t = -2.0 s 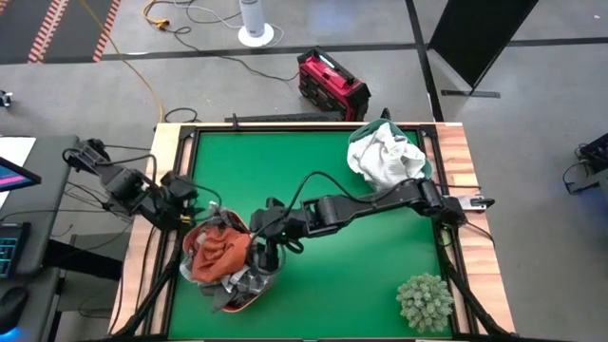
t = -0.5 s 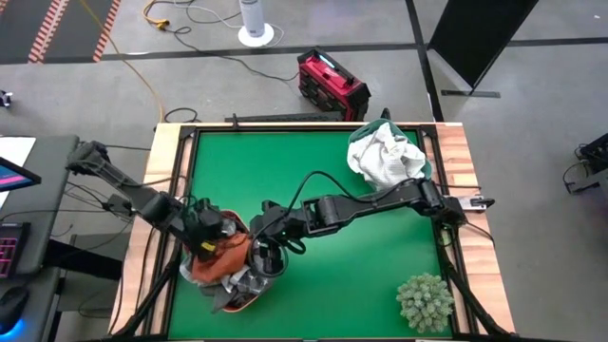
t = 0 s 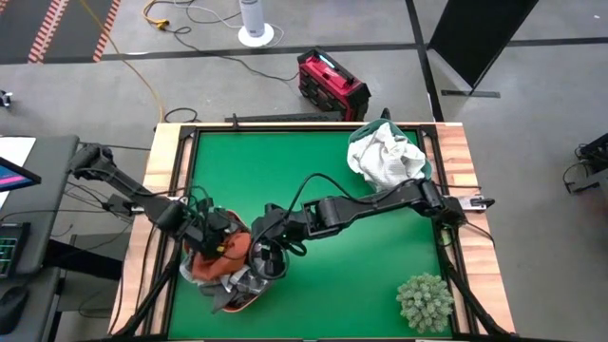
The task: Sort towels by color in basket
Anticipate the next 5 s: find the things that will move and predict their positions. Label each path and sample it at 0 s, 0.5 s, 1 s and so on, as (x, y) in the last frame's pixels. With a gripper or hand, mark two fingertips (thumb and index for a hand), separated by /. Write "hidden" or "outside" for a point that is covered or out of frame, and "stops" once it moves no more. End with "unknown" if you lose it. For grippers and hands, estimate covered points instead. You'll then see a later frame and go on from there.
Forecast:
orange basket of colored towels: (226, 260) (226, 260) (226, 260) (225, 260) (222, 262) (217, 263) (213, 264) (209, 265) (205, 266) stops
robot's left gripper: (228, 228)/(229, 234) (225, 229)/(224, 246) (239, 239)/(238, 256) (242, 249)/(241, 267) (230, 250)/(224, 267) (217, 231)/(211, 246) (215, 233)/(209, 247) (217, 218)/(214, 233) (215, 216)/(211, 231) (213, 221)/(211, 236) (227, 195)/(226, 213)
robot's right gripper: (250, 254)/(250, 240) (267, 254)/(268, 240) (287, 263)/(291, 251) (276, 267)/(281, 255) (276, 269)/(282, 258) (247, 281)/(251, 269) (262, 265)/(265, 253) (260, 286)/(261, 277) (240, 284)/(240, 276) (256, 262)/(258, 254) (287, 229)/(290, 221)

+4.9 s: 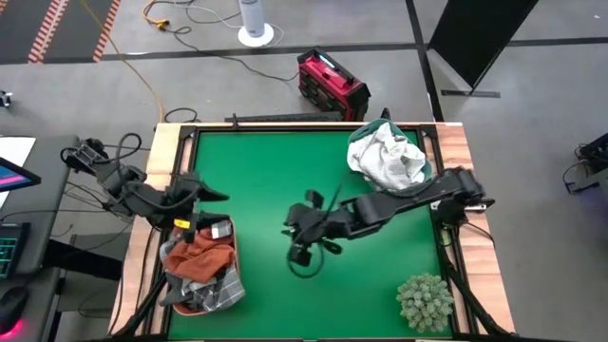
robot's left gripper: (229, 202)/(228, 219) (225, 184)/(226, 197) (234, 179)/(236, 185) (240, 176)/(242, 180) (244, 185)/(245, 187) (244, 184)/(244, 184) (244, 185)/(244, 186) (242, 180)/(243, 181) (242, 180)/(243, 182) (244, 188)/(244, 190) (243, 190)/(244, 191)
robot's right gripper: (278, 232)/(281, 224) (313, 206)/(315, 200) (354, 171)/(356, 167) (368, 174)/(368, 170) (372, 178)/(372, 175) (373, 171)/(373, 169) (368, 179)/(369, 176) (364, 185)/(366, 179) (362, 201)/(362, 196) (362, 208)/(361, 203) (363, 211)/(363, 206)

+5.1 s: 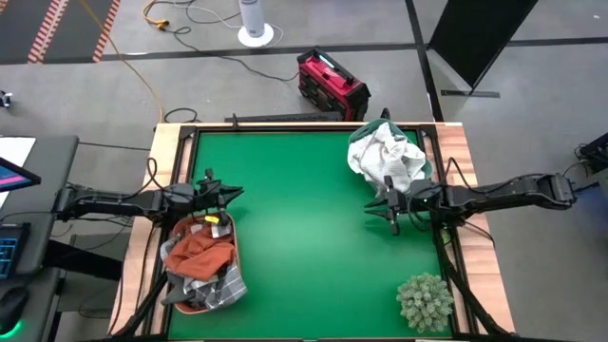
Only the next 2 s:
human hand: outside (0, 293)/(17, 282) (0, 298)/(11, 287) (0, 302)/(5, 291) (0, 304)/(3, 294)

